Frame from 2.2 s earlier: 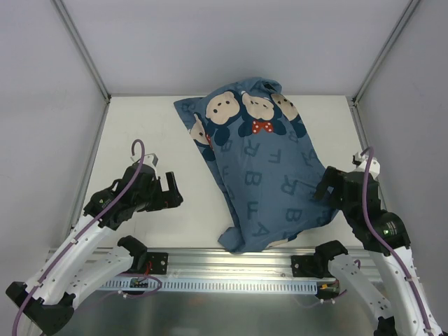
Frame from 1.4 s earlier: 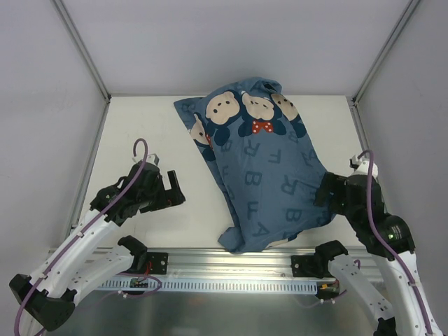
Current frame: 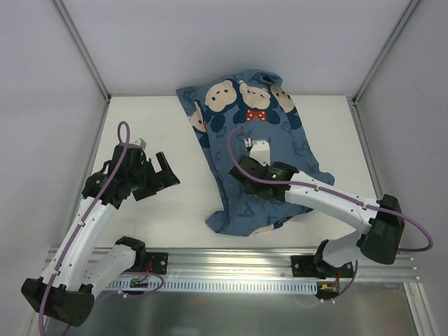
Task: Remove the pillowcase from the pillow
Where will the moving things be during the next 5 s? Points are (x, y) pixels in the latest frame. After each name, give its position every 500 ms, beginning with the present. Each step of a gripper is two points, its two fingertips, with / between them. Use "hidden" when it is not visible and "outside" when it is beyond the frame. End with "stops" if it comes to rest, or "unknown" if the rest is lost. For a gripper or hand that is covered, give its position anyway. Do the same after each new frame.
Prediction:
blue cartoon pillowcase: (254, 151) (270, 151) (281, 154) (281, 154) (279, 155) (258, 158) (228, 161) (225, 158) (225, 185) (222, 191) (220, 165)
robot's left gripper: (156, 191)/(179, 181) (157, 189)/(179, 179) (167, 157)/(191, 150) (184, 150)/(205, 153) (203, 157)/(204, 157) (151, 145)/(152, 145) (140, 155)/(141, 154) (142, 153)/(142, 152) (118, 141)/(119, 140) (130, 138)/(143, 125) (132, 138)/(154, 126)
robot's right gripper: (257, 183)/(257, 183) (326, 169)/(354, 179) (307, 180)/(335, 184) (311, 192)/(340, 198) (313, 196)/(342, 202) (307, 198)/(335, 200) (298, 207)/(324, 208) (307, 203)/(307, 203) (371, 183)/(371, 183) (297, 147)/(322, 152) (302, 156)/(324, 162)

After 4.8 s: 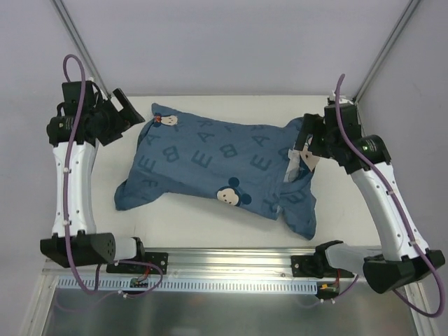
blue cartoon pillowcase: (221, 164) (218, 167) (185, 167) (188, 167) (187, 167) (188, 169) (195, 176) (186, 187) (186, 189) stops
white pillow: (221, 161) (218, 165) (184, 165) (186, 167) (185, 167) (188, 169) (199, 175) (194, 186) (192, 189) stops
robot's left gripper: (123, 134)/(144, 119) (162, 155)/(183, 149) (209, 160)/(233, 162) (234, 158)/(256, 165) (237, 158)/(238, 158) (235, 161)/(236, 161) (218, 155)/(219, 155) (201, 149)/(202, 149) (219, 135)/(242, 138) (262, 169)/(275, 174) (256, 163)/(267, 164)
robot's right gripper: (298, 143)/(325, 149) (292, 164)/(303, 168) (255, 182)/(259, 182) (271, 189)/(290, 193) (262, 182)/(284, 185) (250, 169)/(261, 170) (288, 165)/(288, 165) (283, 167)/(283, 167) (283, 173)/(283, 173) stops

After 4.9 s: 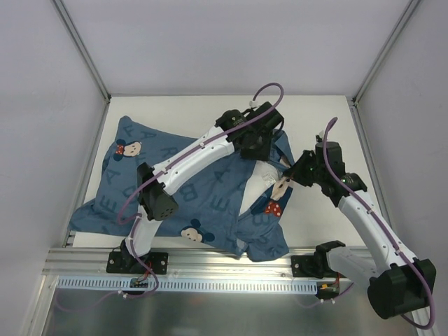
blue cartoon pillowcase: (186, 190) (187, 190) (187, 190) (188, 190) (188, 190) (188, 189) (188, 189) (189, 188) (187, 189) (187, 189) (197, 187)
robot's left gripper: (255, 160)/(265, 161) (259, 169)/(269, 171) (272, 174)/(282, 177) (263, 180)/(276, 183) (224, 158)/(238, 159) (263, 166)/(277, 171) (257, 179)/(275, 187) (259, 184)/(260, 185) (260, 182)/(261, 182) (255, 188)/(256, 188) (243, 199)/(244, 199)
robot's right gripper: (285, 173)/(285, 173) (285, 177)/(285, 177) (286, 179)/(286, 179) (287, 181)/(287, 181) (290, 185)/(290, 185) (291, 186)/(291, 186) (291, 186)/(291, 186) (291, 186)/(291, 186) (274, 174)/(294, 178) (283, 165)/(283, 165) (284, 151)/(284, 151)

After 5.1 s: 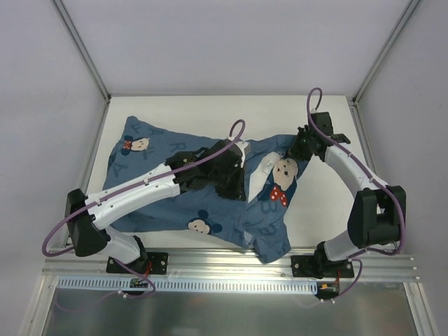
white pillow: (200, 183) (197, 183) (201, 182) (209, 184) (209, 184) (210, 183) (211, 182) (212, 182) (211, 181) (204, 181) (198, 181)
robot's left gripper: (245, 198)/(246, 198) (255, 184)/(256, 185) (261, 178)/(261, 178) (279, 178)/(290, 180) (265, 187)/(282, 192) (263, 187)/(281, 190) (274, 187)/(290, 190) (273, 191)/(291, 195) (276, 189)/(277, 190) (264, 181)/(265, 181) (261, 181)/(262, 182)
robot's right gripper: (286, 155)/(286, 155) (278, 157)/(299, 164) (292, 173)/(294, 174) (302, 188)/(302, 188) (302, 189)/(302, 189) (306, 198)/(306, 198) (306, 200)/(306, 200) (305, 201)/(305, 201) (308, 199)/(308, 199) (298, 186)/(309, 192) (283, 167)/(302, 173)

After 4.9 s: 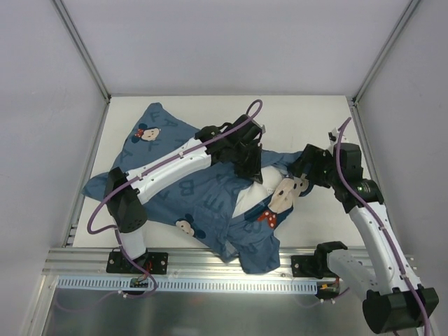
blue cartoon pillowcase: (196, 184) (196, 184) (199, 184) (205, 185) (203, 183) (203, 183) (205, 181) (208, 176) (211, 176) (207, 175) (204, 173)
white pillow: (198, 181) (198, 180) (201, 180) (209, 180) (206, 180) (207, 180) (209, 177) (210, 171) (208, 168) (205, 167) (203, 165)
robot's left gripper: (261, 181)/(262, 181) (262, 179)/(263, 180) (248, 191)/(249, 191) (267, 180)/(268, 180) (281, 186)/(294, 191) (269, 185)/(288, 192) (265, 187)/(284, 188) (276, 190)/(283, 190) (271, 193)/(272, 194) (270, 189)/(271, 189) (268, 184)/(269, 184)
robot's right gripper: (289, 167)/(308, 174) (291, 166)/(291, 166) (292, 160)/(292, 160) (291, 181)/(291, 181) (293, 175)/(293, 175) (295, 174)/(295, 174) (297, 185)/(297, 185) (299, 192)/(299, 192) (309, 177)/(309, 177) (297, 186)/(297, 186) (279, 195)/(279, 195)

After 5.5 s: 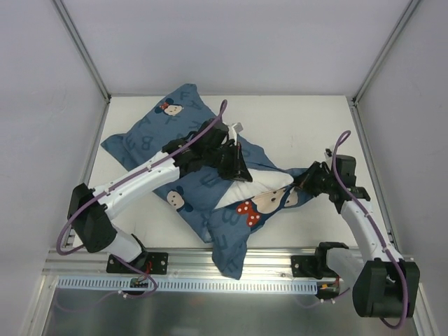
blue cartoon pillowcase: (201, 171) (196, 170) (188, 155) (188, 154) (185, 151) (178, 157) (178, 155) (178, 154) (178, 153) (223, 164) (249, 170)
white pillow: (202, 163) (197, 161) (190, 147) (190, 146) (184, 141) (182, 145) (188, 151) (190, 153) (189, 153) (251, 165) (287, 173)
robot's left gripper: (251, 179)/(252, 178) (248, 170)/(249, 170) (248, 148)/(249, 147) (248, 145)/(249, 145) (237, 134)/(237, 134) (215, 116)/(215, 115) (220, 114)/(221, 114) (224, 132)/(241, 123) (188, 151)/(204, 146) (182, 135)/(182, 134) (165, 145)/(184, 133)
robot's right gripper: (290, 182)/(290, 182) (276, 185)/(278, 186) (275, 180)/(291, 187) (249, 191)/(251, 192) (248, 203)/(248, 203) (252, 228)/(252, 228) (254, 212)/(276, 215) (248, 179)/(270, 181) (234, 174)/(235, 174) (263, 143)/(264, 143) (326, 192)/(327, 193)

